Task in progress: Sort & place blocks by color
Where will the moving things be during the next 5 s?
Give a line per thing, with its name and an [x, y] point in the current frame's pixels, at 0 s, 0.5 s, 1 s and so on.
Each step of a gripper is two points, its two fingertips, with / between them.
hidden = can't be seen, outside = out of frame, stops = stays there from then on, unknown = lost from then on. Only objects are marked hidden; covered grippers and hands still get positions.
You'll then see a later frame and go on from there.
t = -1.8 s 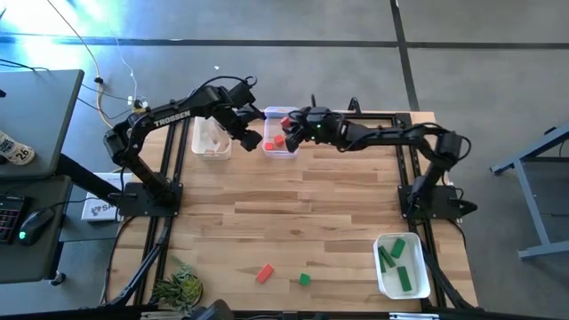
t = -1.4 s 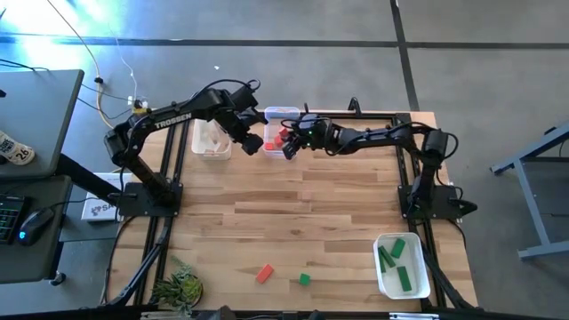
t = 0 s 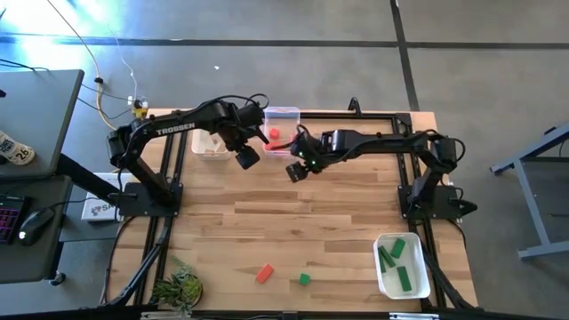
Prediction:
plain wooden block: [290, 185] [290, 185] hidden hidden hidden hidden hidden [292, 146] [289, 141] [290, 143] [291, 146]
robot's left gripper: [240, 150]/[246, 158] [240, 149]/[246, 157] [240, 149]/[246, 157] [241, 149]/[247, 157] [241, 148]/[247, 157] [241, 149]/[247, 157] [254, 158]/[258, 165] [277, 162]/[276, 171] [293, 161]/[289, 168] [296, 159]/[292, 166] [298, 157]/[294, 164]
robot's right gripper: [296, 174]/[307, 169] [299, 186]/[311, 181] [301, 197]/[313, 192] [304, 196]/[310, 193] [305, 197]/[309, 194] [301, 187]/[305, 184] [294, 165]/[298, 162] [290, 150]/[293, 146] [286, 145]/[287, 141] [289, 147]/[290, 143] [290, 153]/[292, 149]

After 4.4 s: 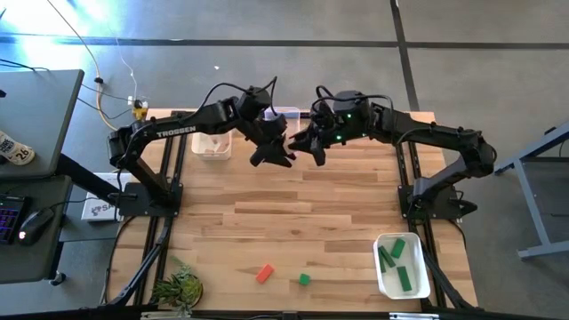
plain wooden block: [290, 142] [291, 146] [292, 148] [292, 150] [279, 151] [251, 147] [223, 143] [216, 144] [213, 146] [212, 147] hidden
robot's left gripper: [295, 160]/[291, 167] [298, 157]/[294, 164] [298, 158]/[296, 162] [298, 158]/[296, 162] [290, 158]/[289, 162] [243, 138]/[247, 143] [221, 138]/[225, 141] [214, 138]/[221, 142] [216, 140]/[226, 146] [229, 147]/[237, 154] [229, 169]/[236, 179]
robot's right gripper: [289, 146]/[290, 142] [290, 153]/[292, 149] [290, 153]/[292, 149] [290, 154]/[293, 147] [292, 145]/[297, 135] [299, 141]/[304, 131] [304, 135]/[309, 124] [308, 132]/[313, 121] [311, 136]/[316, 125] [309, 151]/[315, 141] [306, 207]/[306, 193]

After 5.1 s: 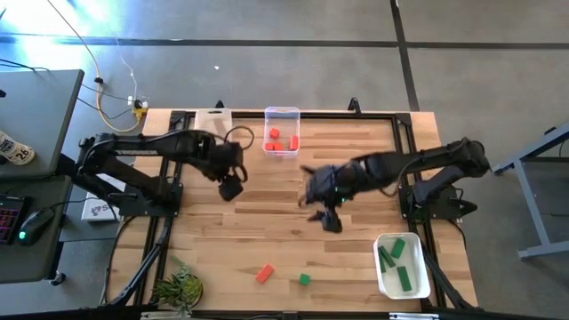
robot's left gripper: [228, 174]/[235, 185] [227, 192]/[233, 203] [223, 205]/[228, 217] [221, 210]/[226, 222] [221, 209]/[227, 221] [222, 209]/[227, 221] [222, 208]/[227, 220] [222, 208]/[227, 220] [222, 208]/[227, 220] [223, 207]/[228, 220] [229, 210]/[234, 222]
robot's right gripper: [308, 219]/[306, 204] [302, 257]/[300, 241] [309, 281]/[303, 266] [310, 284]/[300, 271] [310, 285]/[299, 275] [309, 284]/[298, 274] [308, 283]/[299, 276] [306, 284]/[303, 279] [315, 283]/[314, 278] [334, 270]/[334, 264] [358, 254]/[360, 248]

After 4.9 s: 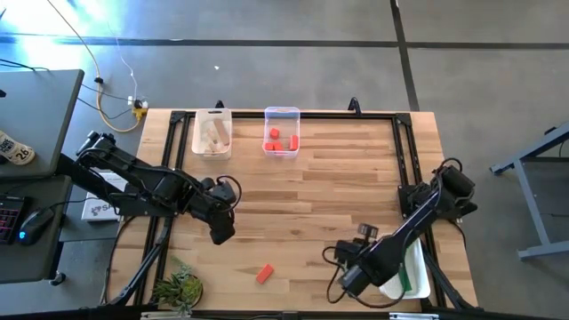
red rectangular block: [264, 274] [264, 274] [264, 274] [264, 274] [264, 274] [264, 274] [264, 271] [263, 266] [262, 262] hidden hidden
robot's left gripper: [228, 210]/[233, 222] [240, 211]/[245, 223] [246, 220]/[252, 232] [247, 241]/[254, 252] [256, 258]/[264, 268] [259, 269]/[267, 278] [260, 270]/[267, 279] [257, 258]/[263, 267] [259, 249]/[261, 254] [267, 246]/[269, 252] [279, 198]/[281, 203]
robot's right gripper: [351, 257]/[353, 252] [377, 251]/[380, 246] [398, 262]/[401, 258] [395, 264]/[402, 256] [392, 265]/[399, 255] [390, 265]/[397, 255] [386, 264]/[393, 254] [381, 261]/[389, 252] [377, 263]/[385, 254] [371, 265]/[381, 257] [349, 244]/[360, 238]

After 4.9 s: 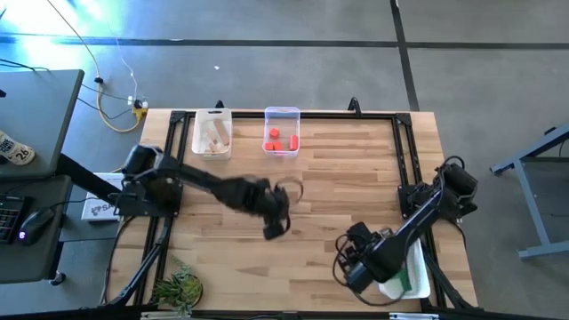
robot's left gripper: [277, 209]/[279, 215] [278, 158]/[281, 162] [272, 132]/[277, 136] [273, 127]/[280, 133] [267, 123]/[272, 130] [239, 142]/[243, 149] [228, 164]/[230, 172] [224, 174]/[224, 182] stops
robot's right gripper: [354, 249]/[364, 243] [338, 221]/[347, 214] [329, 191]/[337, 183] [325, 178]/[332, 169] [310, 181]/[316, 172] [281, 172]/[287, 163] [267, 157]/[272, 148] [279, 147]/[286, 137] [348, 125]/[357, 116] [360, 156]/[365, 148] [362, 171]/[366, 163]

